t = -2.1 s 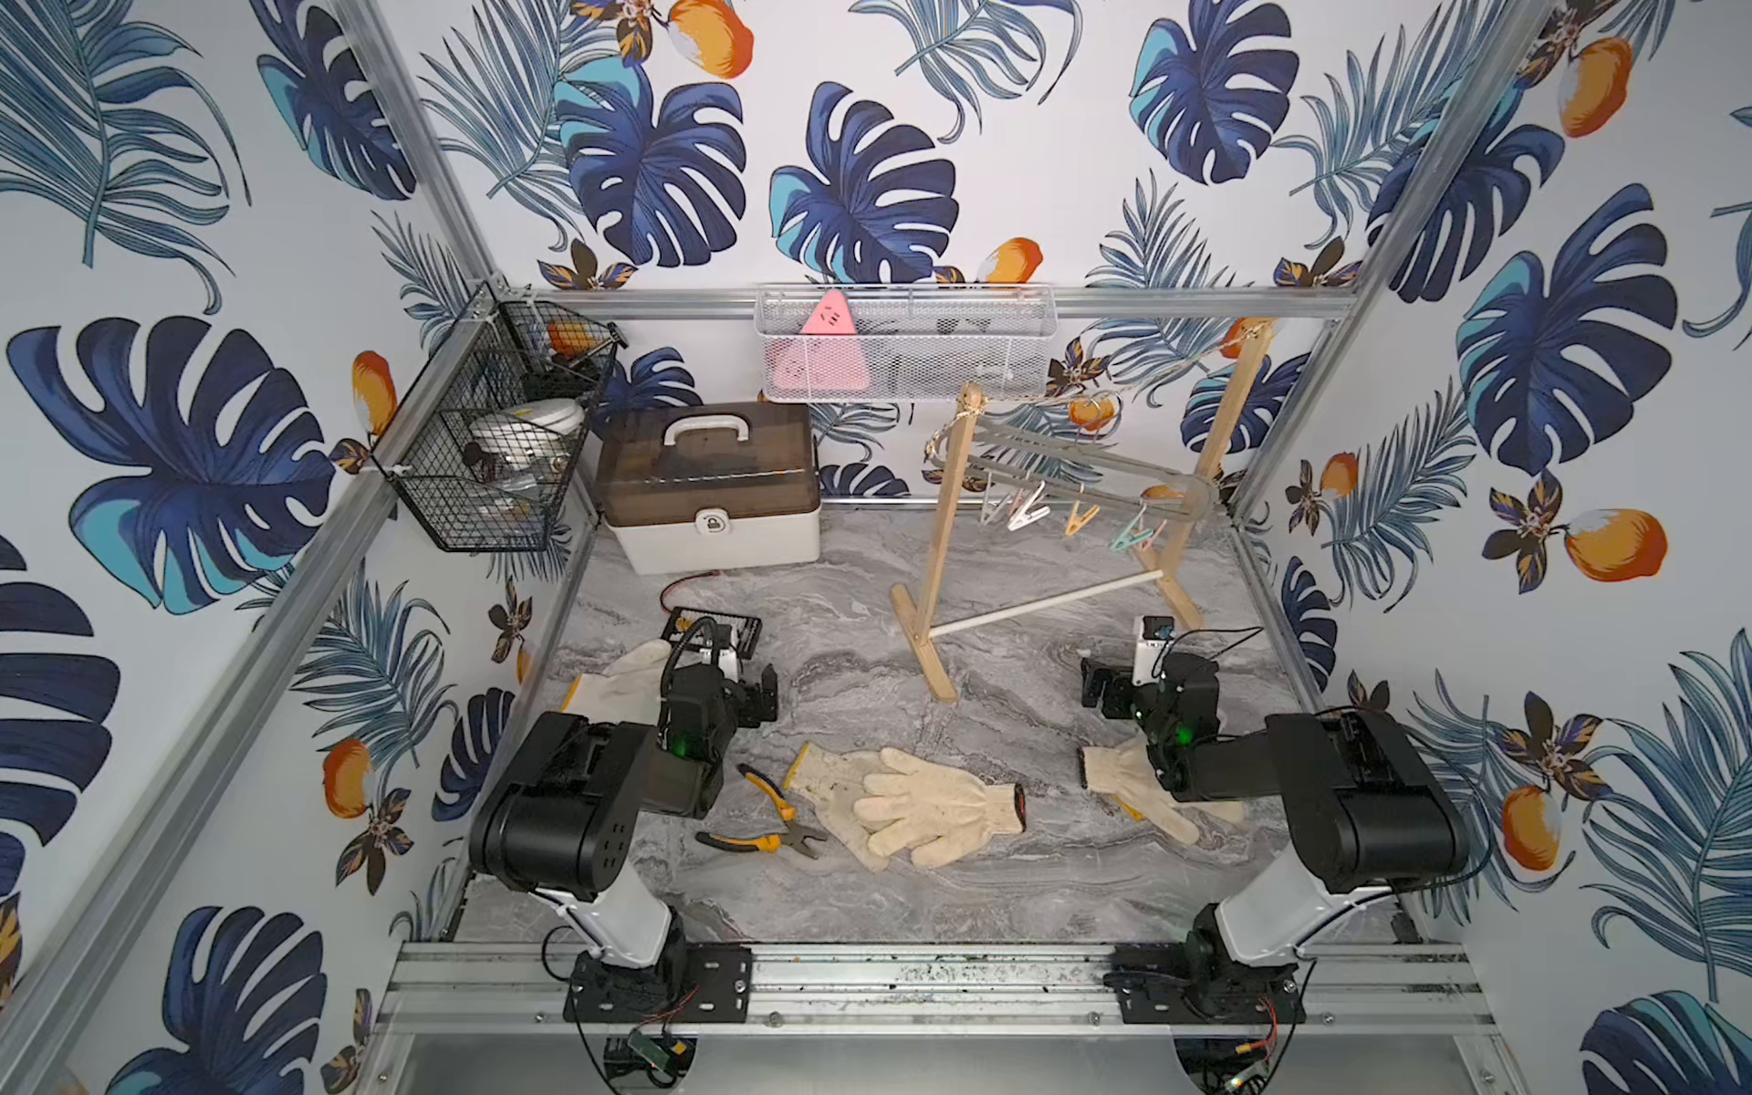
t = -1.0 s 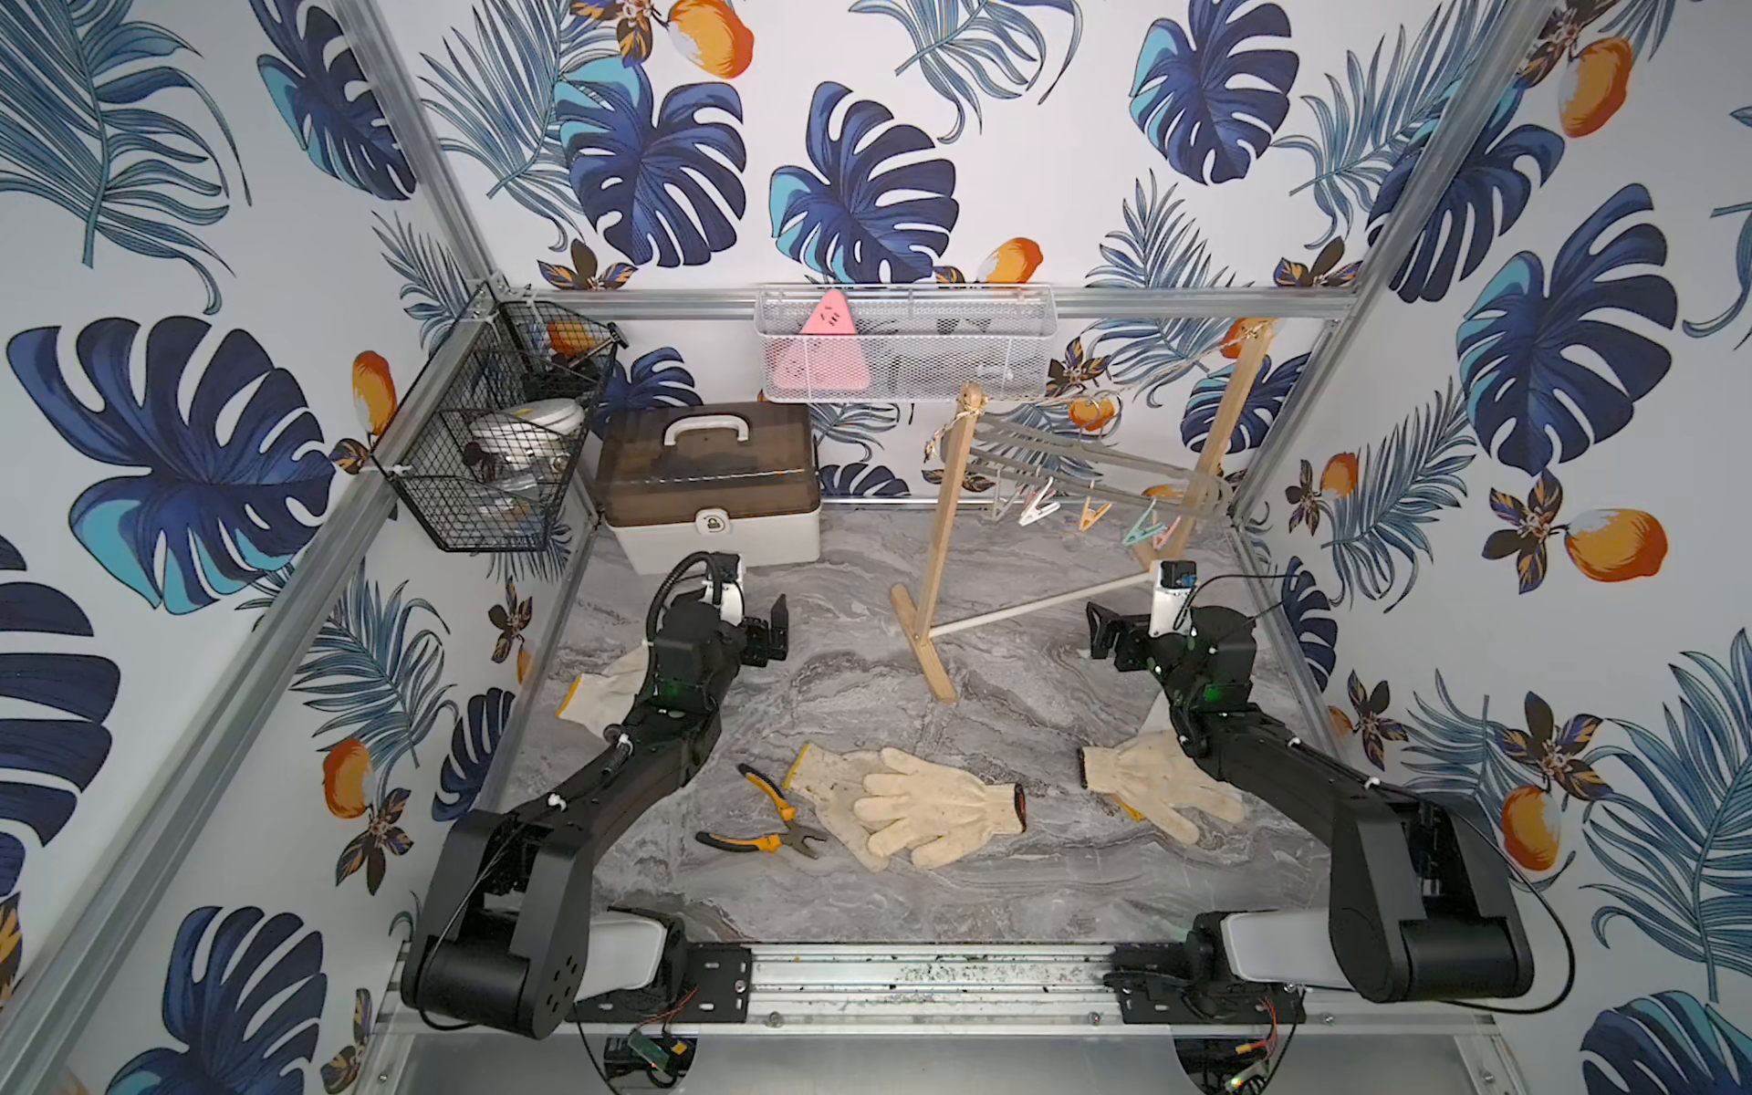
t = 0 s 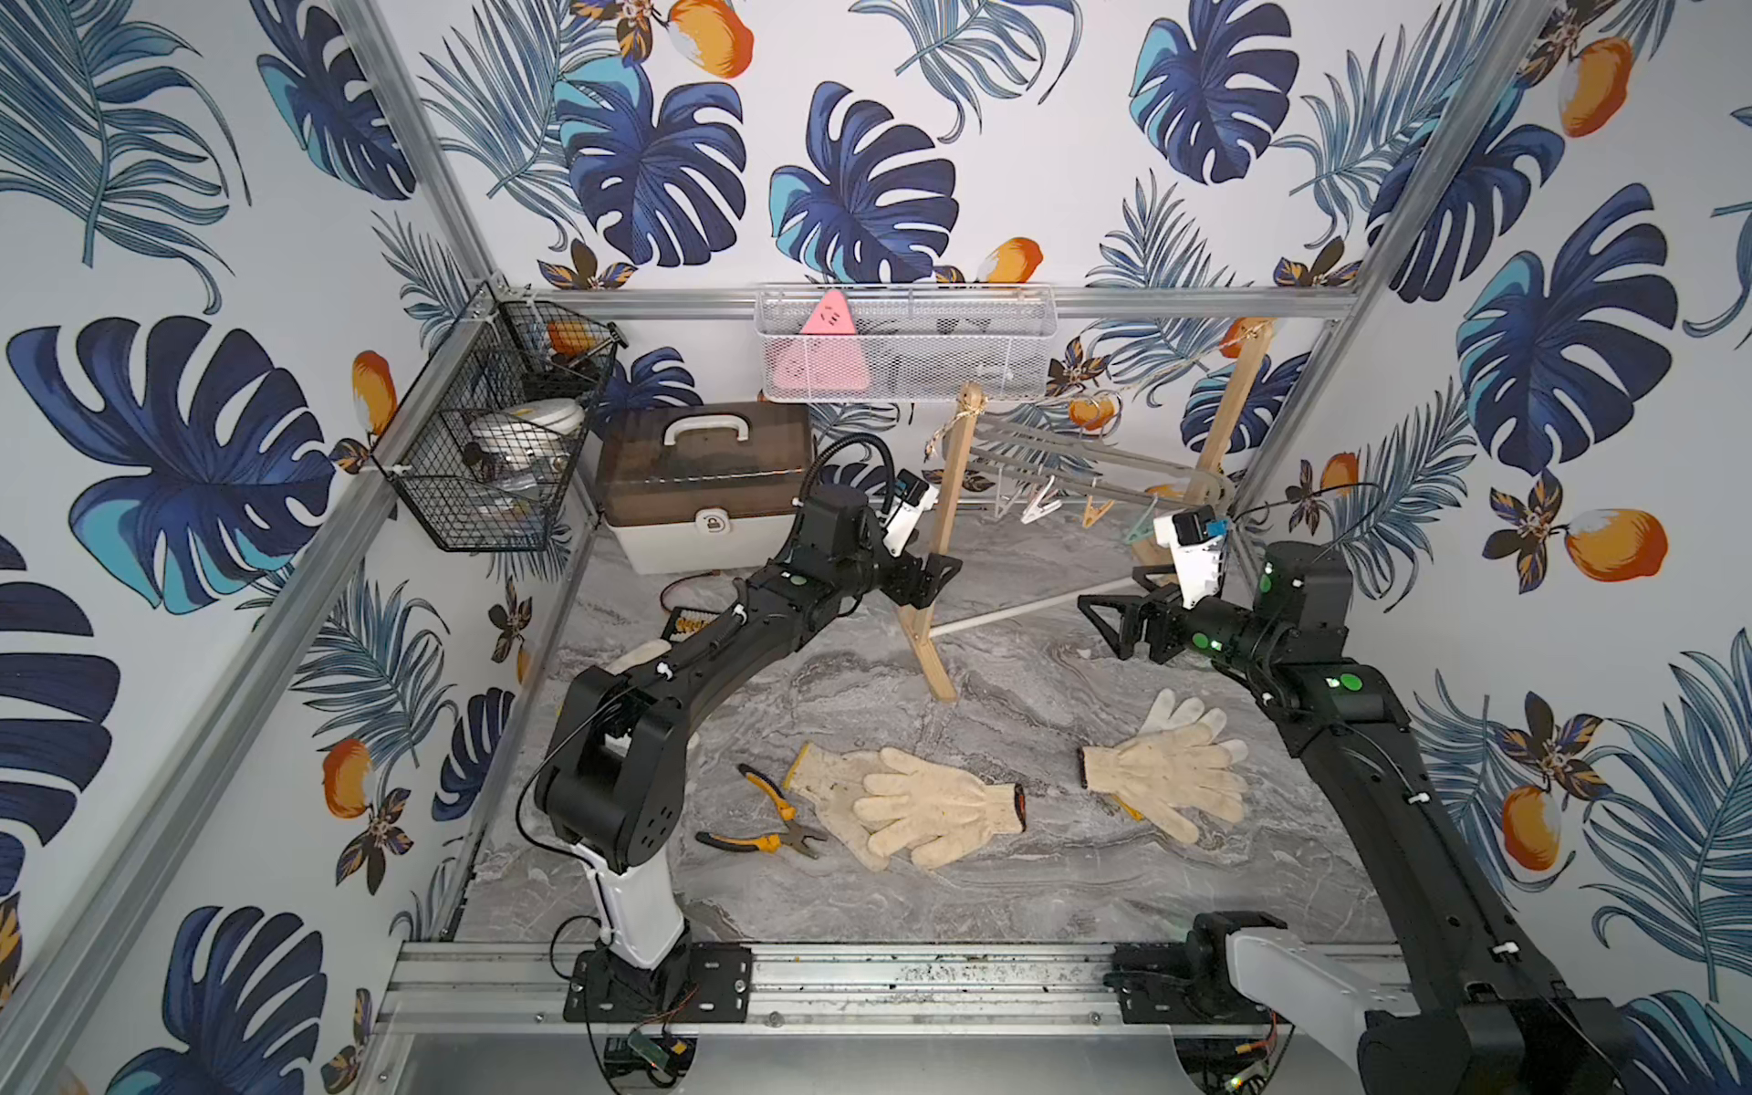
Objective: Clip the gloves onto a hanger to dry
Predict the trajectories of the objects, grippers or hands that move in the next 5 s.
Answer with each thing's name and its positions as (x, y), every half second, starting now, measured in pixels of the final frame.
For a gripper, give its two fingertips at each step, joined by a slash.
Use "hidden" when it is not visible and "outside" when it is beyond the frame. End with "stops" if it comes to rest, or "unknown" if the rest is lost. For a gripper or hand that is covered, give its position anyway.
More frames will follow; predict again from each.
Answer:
wooden drying rack: (1073, 501) (1073, 499) (1065, 495) (1040, 509) (1024, 525) (1021, 528) (1008, 527) (994, 533) (980, 546) (966, 559) (959, 565)
grey hanger with white and green clips: (1095, 476) (1088, 472) (1082, 476) (1045, 485) (1033, 492) (1012, 504) (975, 499) (958, 508) (958, 529) (958, 550) (962, 545)
grey hanger with pink and orange clips: (1081, 468) (1072, 466) (1069, 470) (1036, 482) (1029, 485) (1027, 498) (1001, 495) (983, 504) (974, 523) (964, 543) (964, 538)
robot's left gripper: (917, 534)/(959, 564) (923, 527)/(949, 547) (937, 520)/(948, 532) (908, 528)/(916, 542) (877, 536)/(882, 552) (874, 537)/(879, 553) (860, 536)/(865, 552) (852, 539)/(858, 555) (829, 541)/(838, 558) (805, 558)/(817, 576) (787, 554)/(817, 592)
robot's right gripper: (1082, 599)/(1133, 573) (1084, 585)/(1138, 561) (1086, 581)/(1142, 557) (1106, 543)/(1166, 517) (1197, 482)/(1280, 478) (1159, 489)/(1218, 486) (1139, 499)/(1160, 497) (1141, 500)/(1149, 499) (1133, 533)/(1141, 532) (1117, 557)/(1126, 557) (1107, 557)/(1121, 556)

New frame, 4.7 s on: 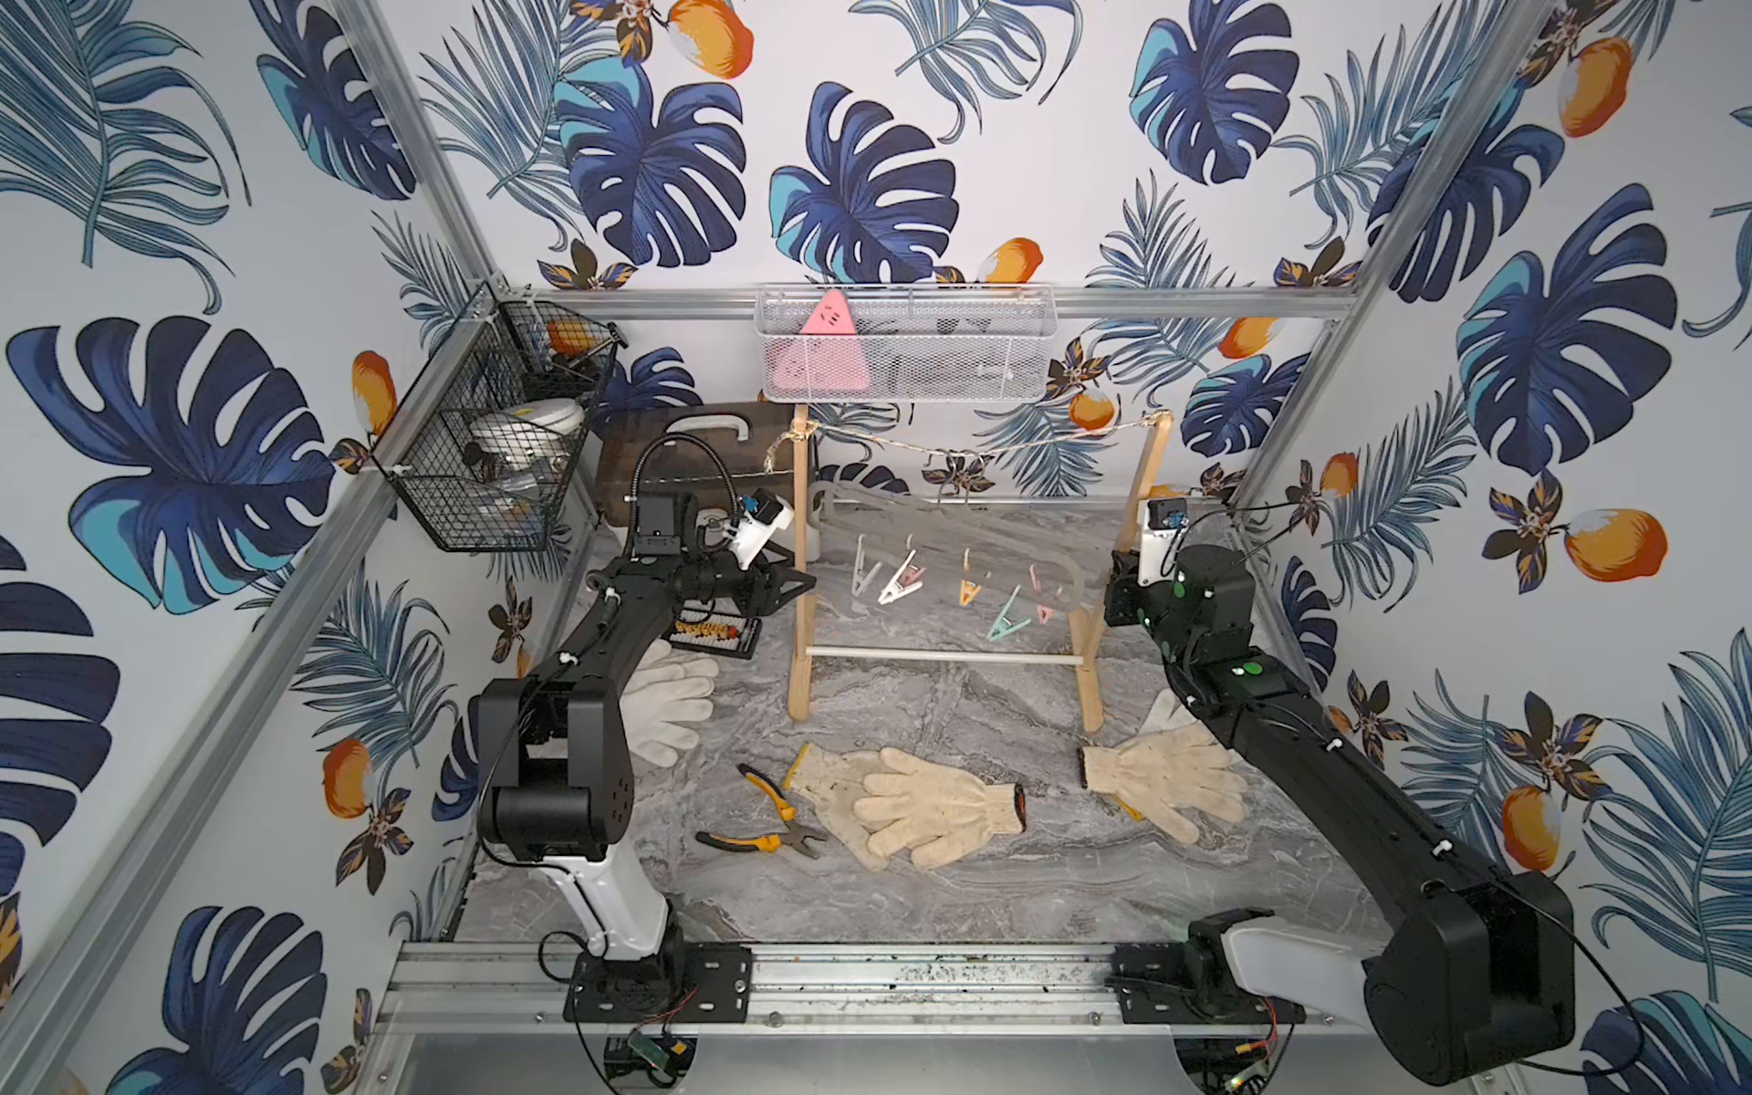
grey hanger with pink and orange clips: (961, 550) (965, 530) (958, 528) (964, 531) (961, 533) (966, 534) (972, 534) (974, 531) (1061, 525) (1094, 521) (1098, 520)
robot's left gripper: (797, 559)/(814, 582) (780, 557)/(815, 596) (765, 559)/(806, 597) (724, 565)/(783, 586) (796, 587)/(855, 596) (874, 612)/(931, 626) (879, 610)/(938, 626) (875, 612)/(935, 627) (876, 611)/(936, 626) (873, 614)/(934, 631) (842, 631)/(908, 651)
robot's right gripper: (1113, 556)/(1122, 556) (1106, 559)/(1121, 558) (1103, 562)/(1149, 559) (1119, 568)/(1175, 558) (989, 569)/(1041, 557) (948, 577)/(995, 569) (975, 572)/(989, 569) (997, 567)/(1002, 566) (1102, 547)/(1107, 546) (1113, 543)/(1128, 542) (1104, 545)/(1140, 540)

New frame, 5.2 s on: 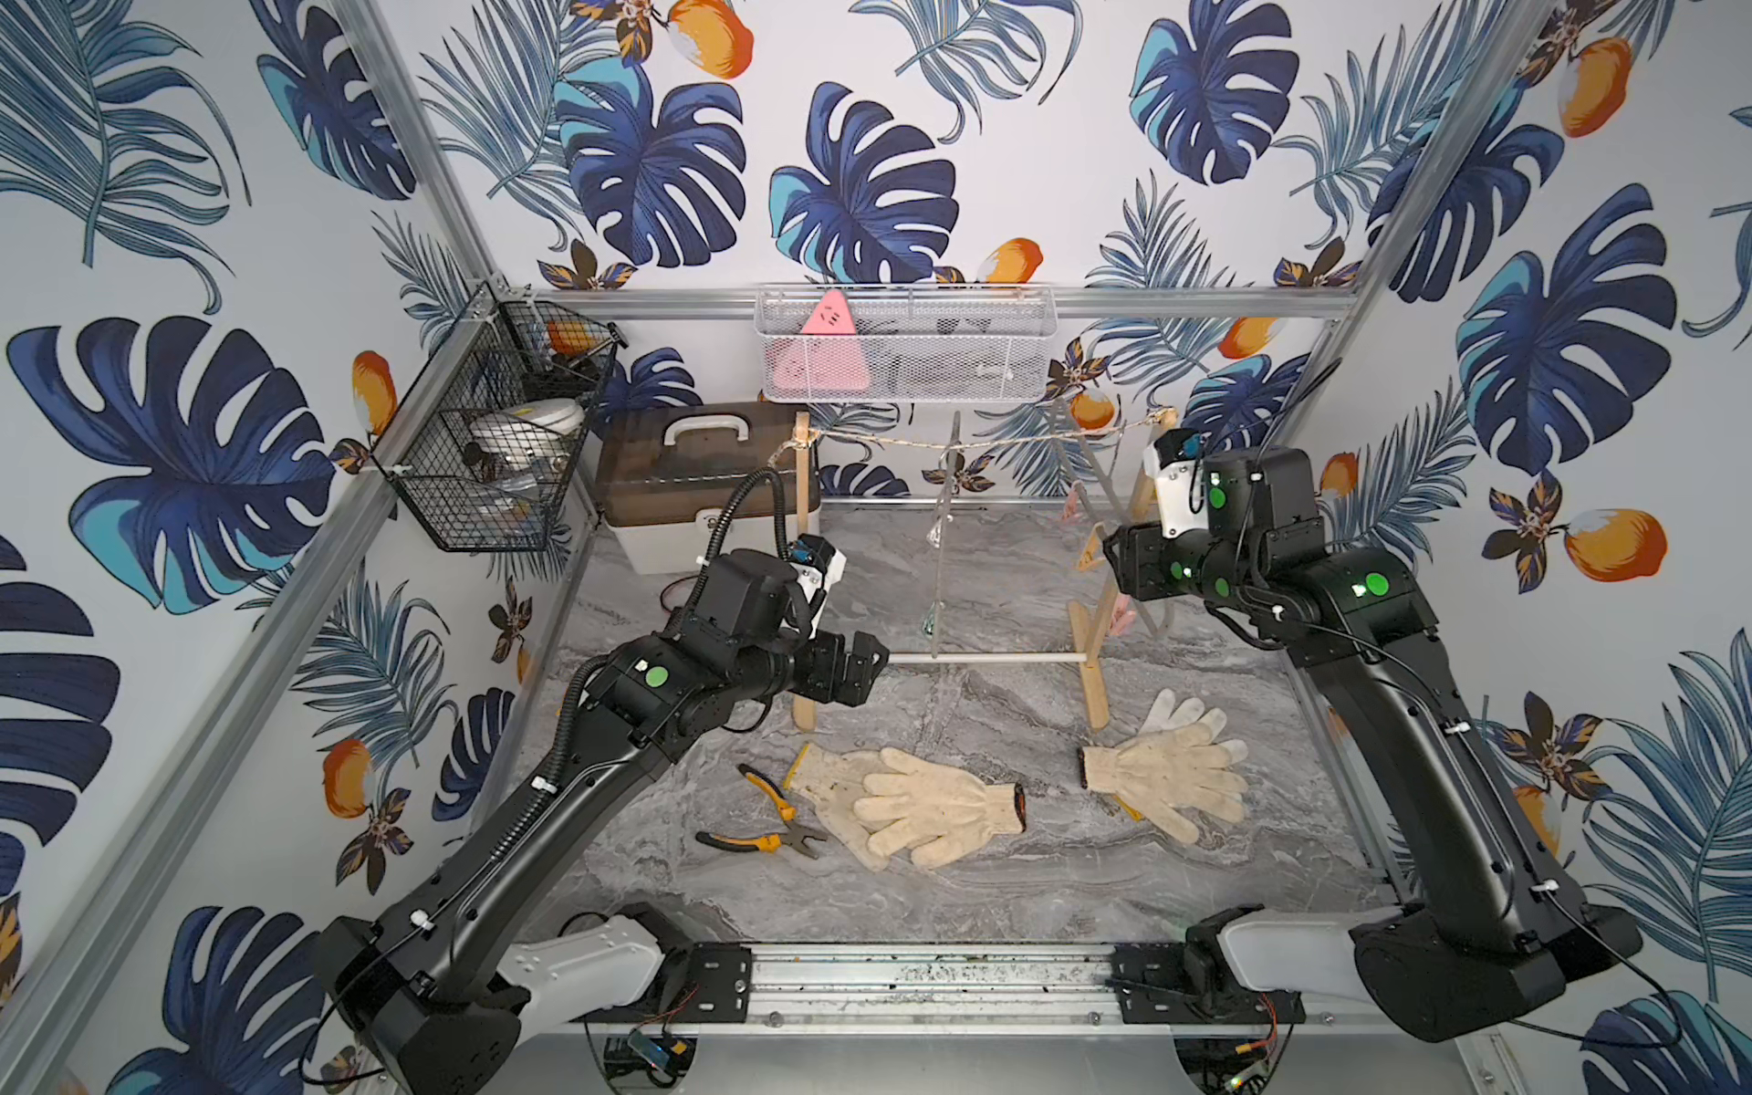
white glove with yellow cuff: (635, 701) (635, 701) (635, 701) (635, 701) (638, 701) (636, 703) (635, 704) (635, 694) (639, 676) (667, 651) (729, 635)
robot's left gripper: (818, 636)/(887, 656) (722, 629)/(794, 631) (643, 696)/(706, 673) (600, 723)/(649, 692) (574, 717)/(610, 689) (587, 715)/(605, 701) (597, 701)/(601, 698) (585, 663)/(588, 662) (598, 614)/(601, 612) (658, 601)/(661, 600) (723, 604)/(727, 605)
robot's right gripper: (1106, 545)/(1152, 538) (1021, 594)/(1065, 573) (925, 719)/(967, 677) (904, 767)/(943, 714) (894, 767)/(937, 709) (888, 759)/(932, 702) (886, 760)/(929, 703) (880, 748)/(923, 691) (871, 715)/(912, 657) (867, 705)/(907, 647) (843, 668)/(879, 631)

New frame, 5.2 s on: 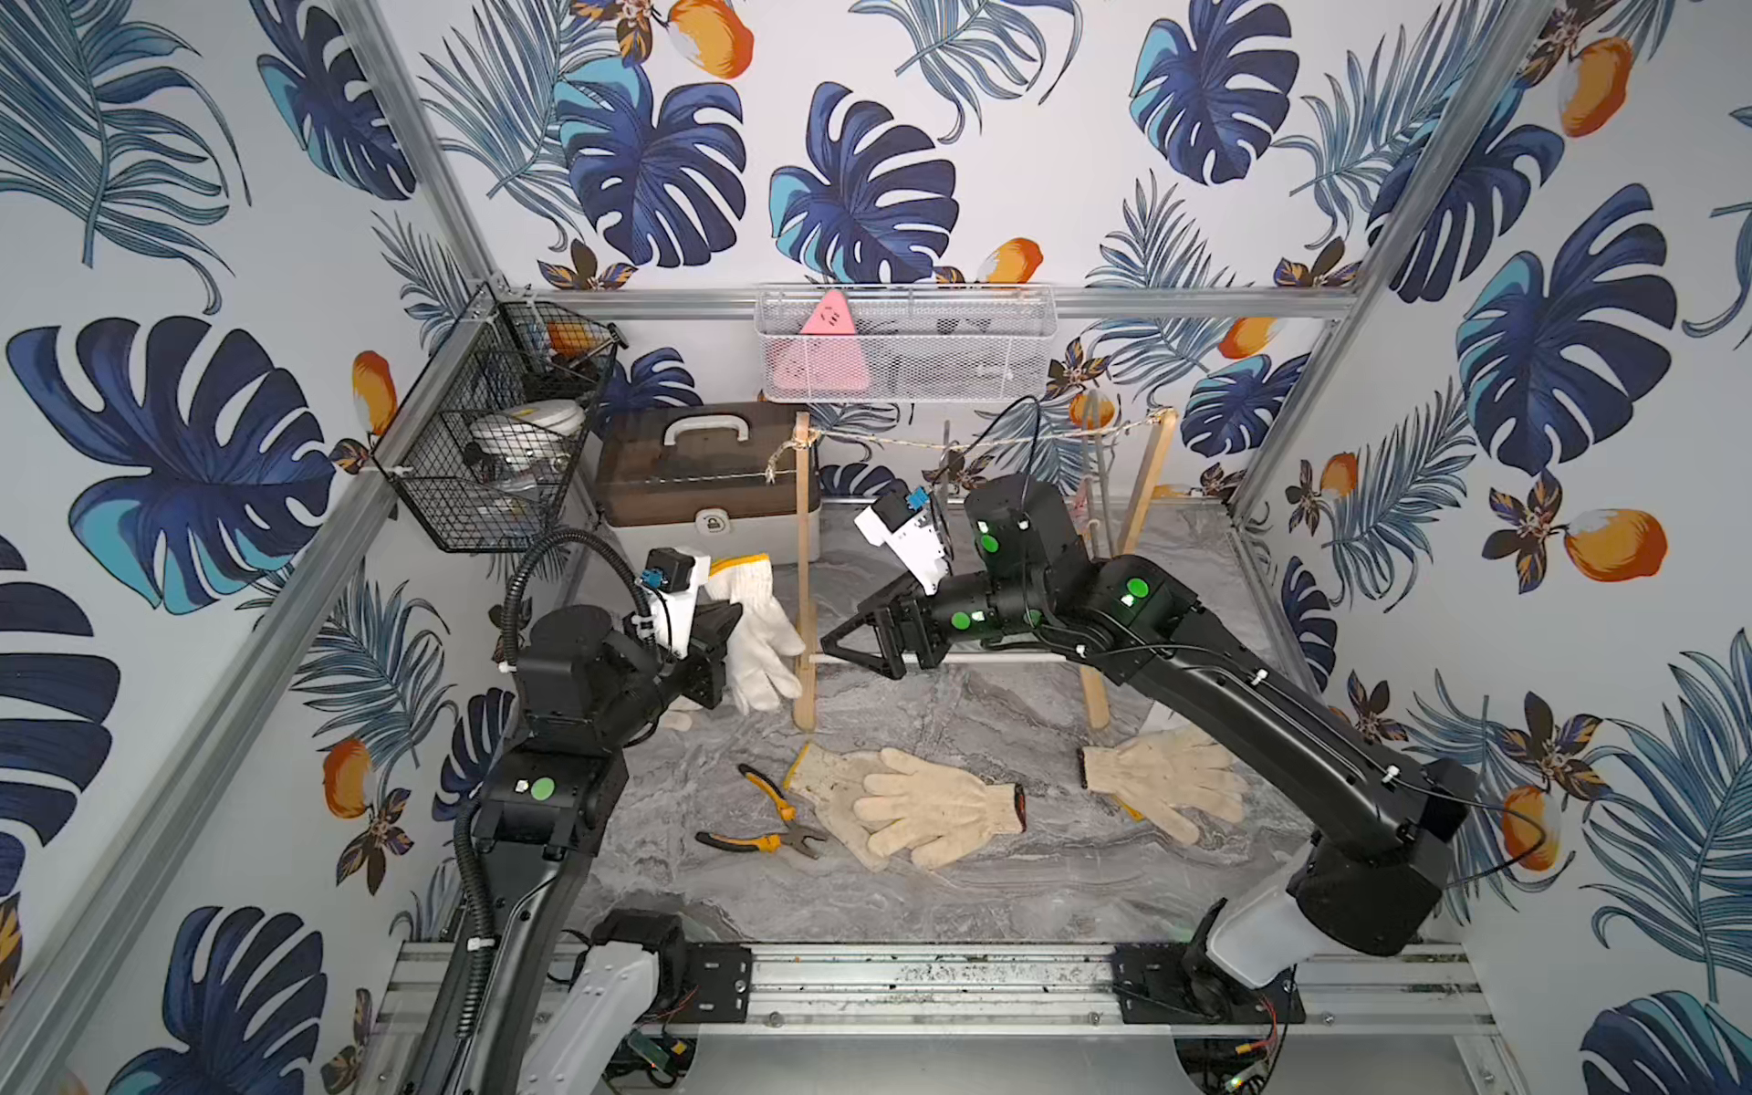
white glove with yellow cuff: (750, 630) (767, 623) (780, 629) (811, 631) (898, 633) (1003, 653) (1060, 666) (1109, 673) (1133, 650) (1146, 646) (1120, 660)
robot's left gripper: (738, 607)/(741, 608) (757, 596)/(761, 598) (764, 603)/(767, 605) (757, 592)/(793, 621) (792, 595)/(825, 633) (834, 582)/(866, 610) (899, 591)/(939, 619) (892, 571)/(935, 597) (870, 553)/(917, 577) (857, 529)/(905, 549) (855, 519)/(905, 537)
robot's right gripper: (825, 644)/(859, 612) (785, 602)/(813, 587) (775, 573)/(784, 569) (787, 577)/(788, 576) (905, 587)/(906, 585) (1024, 617)/(1024, 615) (1082, 635)/(1083, 633) (1124, 627)/(1125, 625) (1153, 592)/(1156, 591) (1170, 586)/(1172, 585) (1138, 607)/(1141, 606)

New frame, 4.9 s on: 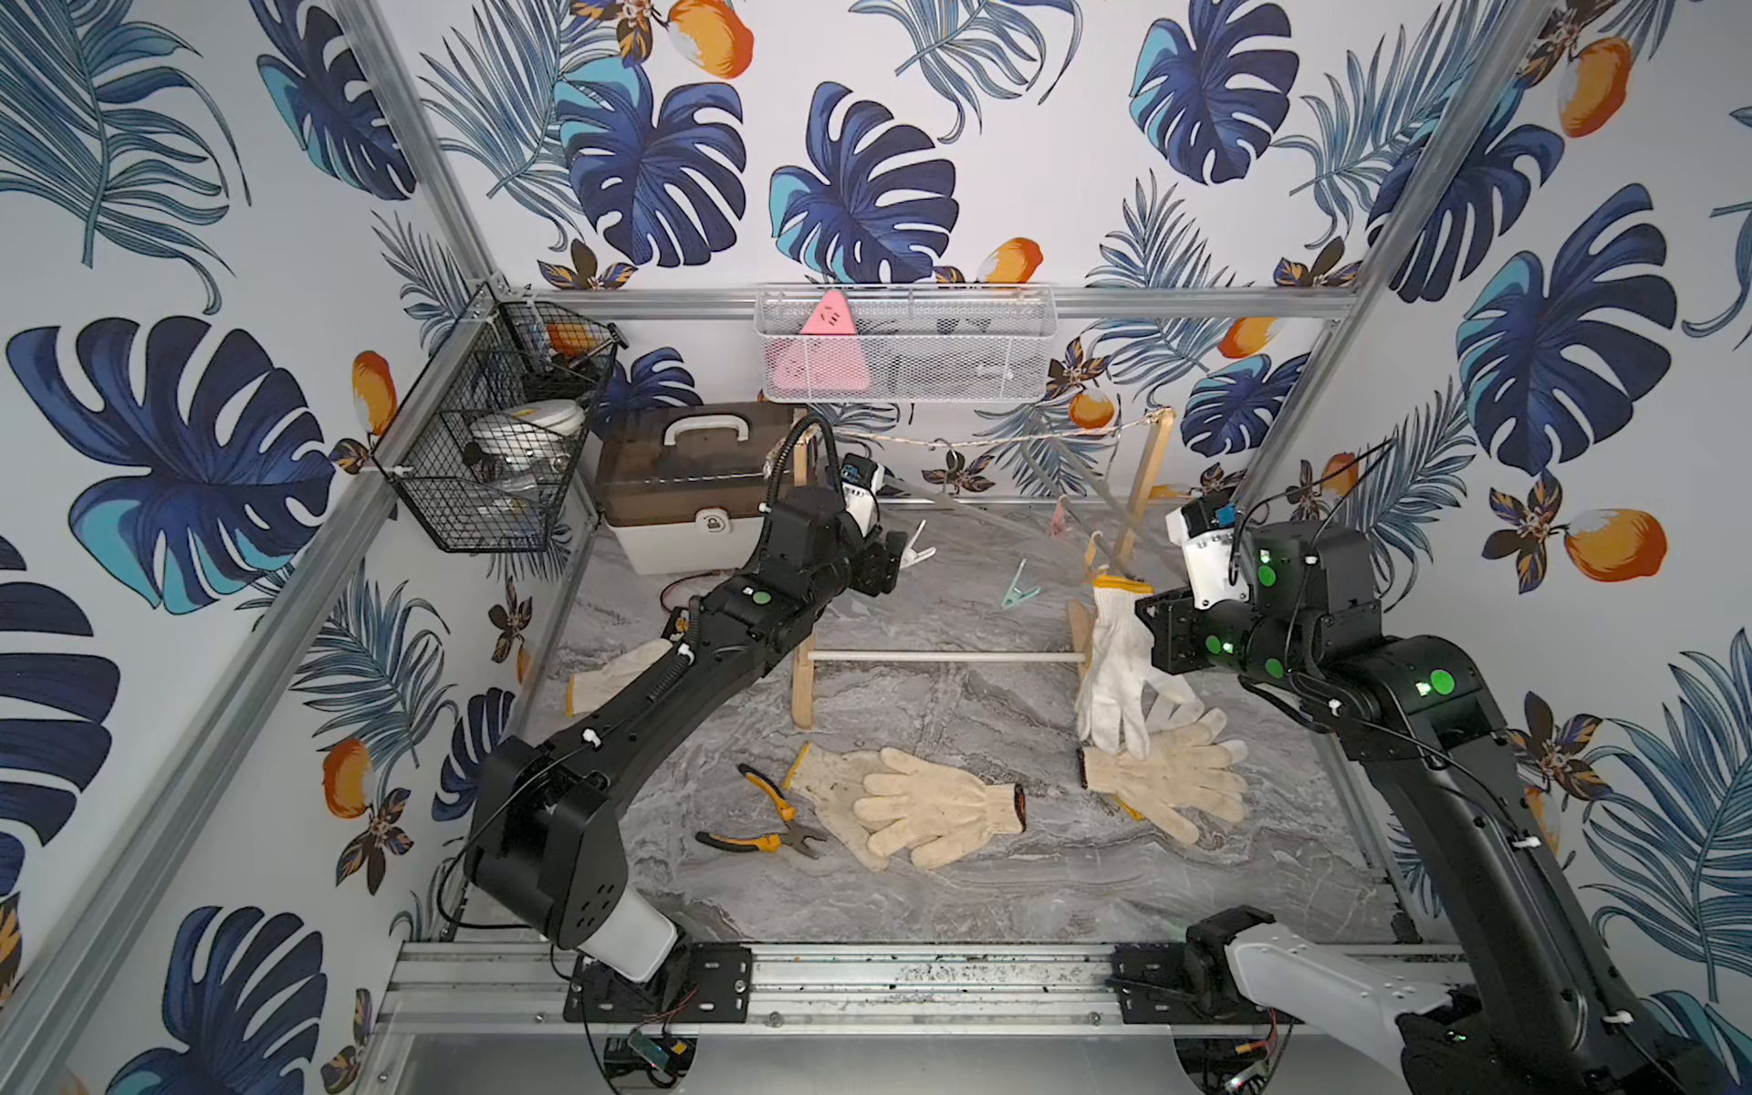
white glove with yellow cuff: (1122, 662) (1103, 643) (1038, 607) (1020, 589) (995, 587) (980, 576) (961, 561) (944, 549) (931, 542) stops
robot's left gripper: (854, 519)/(905, 537) (858, 520)/(908, 536) (860, 529)/(910, 547) (865, 536)/(914, 555) (870, 542)/(918, 561) (868, 535)/(917, 555) (868, 523)/(914, 548) (878, 506)/(918, 539) (875, 486)/(912, 524) stops
robot's right gripper: (1139, 606)/(1142, 606) (1115, 591)/(1117, 590) (1042, 557)/(1044, 556) (1016, 543)/(1019, 542) (990, 549)/(992, 548) (979, 529)/(981, 529) (963, 515)/(965, 514) (946, 508)/(947, 507) (940, 499)/(942, 498) (927, 493)/(929, 492) (927, 493)/(929, 492)

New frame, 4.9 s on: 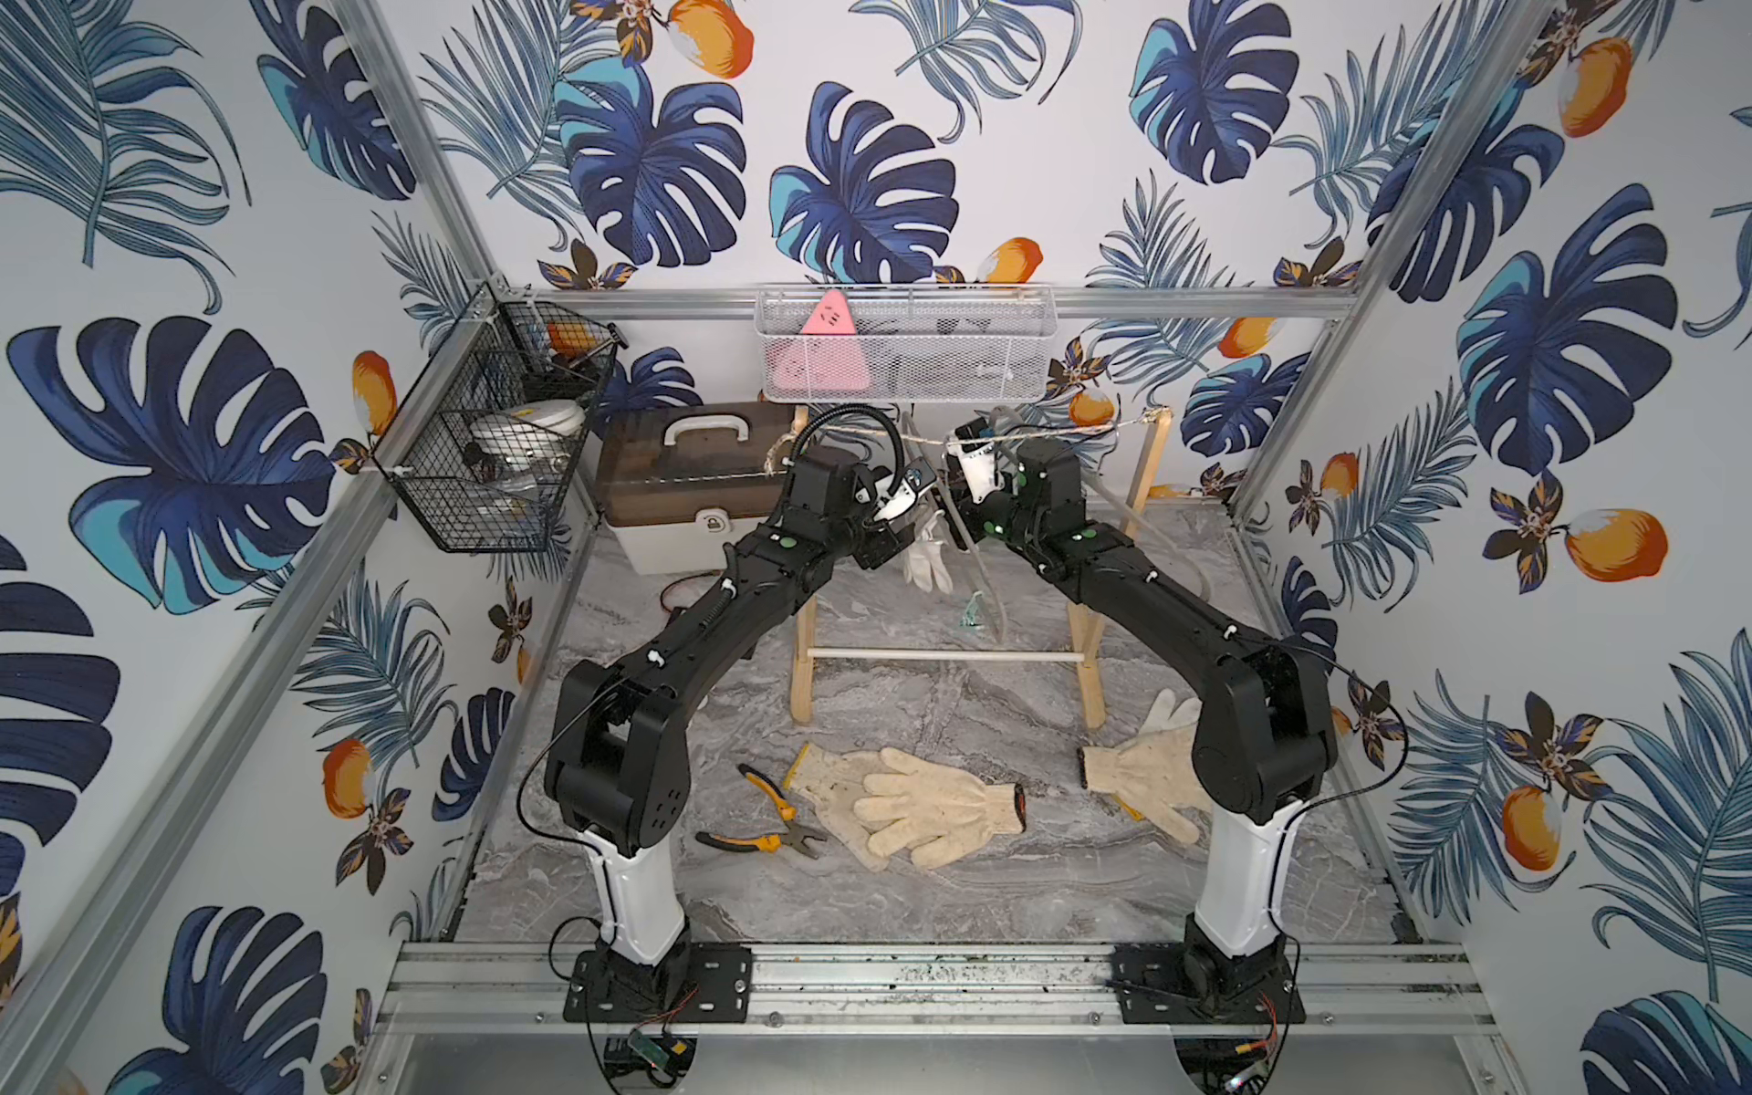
grey hanger with pink and orange clips: (1090, 509) (1090, 507) (1087, 504) (1082, 498) (1077, 492) (1073, 485) stops
white glove with yellow cuff: (928, 537) (928, 546) (928, 552) (931, 560) (937, 576) (944, 591) (943, 615) (932, 629) (925, 625) stops
robot's left gripper: (883, 483)/(911, 524) (892, 484)/(918, 524) (906, 501)/(926, 532) (900, 520)/(915, 540) (904, 525)/(912, 535) (903, 531)/(912, 542) (909, 539)/(918, 550) stops
robot's right gripper: (927, 493)/(928, 492) (925, 496)/(927, 495) (923, 500)/(924, 499) (919, 503)/(920, 502) (918, 502)/(919, 501) (933, 522)/(934, 521) (935, 574)/(936, 573) (928, 593)/(929, 592) (922, 589)/(922, 587) stops

